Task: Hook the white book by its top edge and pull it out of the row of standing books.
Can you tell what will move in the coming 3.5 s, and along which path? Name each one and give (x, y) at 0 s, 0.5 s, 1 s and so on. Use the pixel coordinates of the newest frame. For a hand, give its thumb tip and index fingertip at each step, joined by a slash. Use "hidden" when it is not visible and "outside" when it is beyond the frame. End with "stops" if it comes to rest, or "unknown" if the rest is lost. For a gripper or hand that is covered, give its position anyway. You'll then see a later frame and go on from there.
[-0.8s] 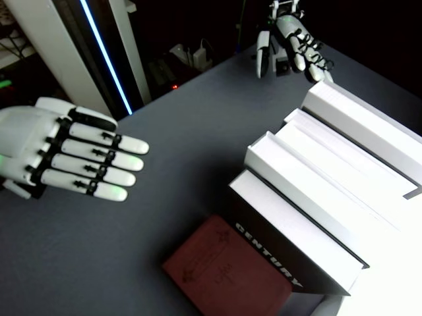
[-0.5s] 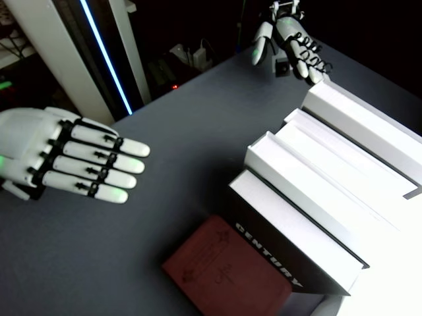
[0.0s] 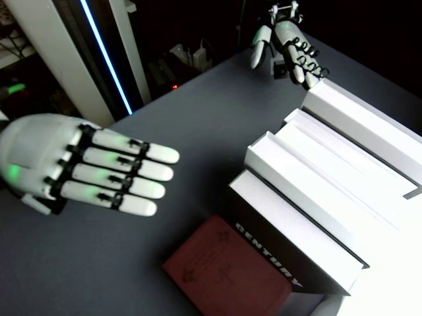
white book with black cover patch: (305, 209) (305, 209) (301, 204) (297, 198) (284, 190) (257, 178) (230, 176) (230, 176)
left robot hand: (134, 153)/(177, 157) (185, 146)/(242, 148) (195, 136)/(255, 137) (195, 125)/(255, 126) (182, 111)/(236, 117) (150, 92)/(191, 113) (139, 103)/(167, 121) (113, 117)/(137, 133)
right robot hand: (254, 67)/(301, 82) (255, 68)/(302, 81) (256, 69)/(303, 81) (257, 69)/(304, 81) (259, 68)/(308, 79) (263, 65)/(315, 73) stops

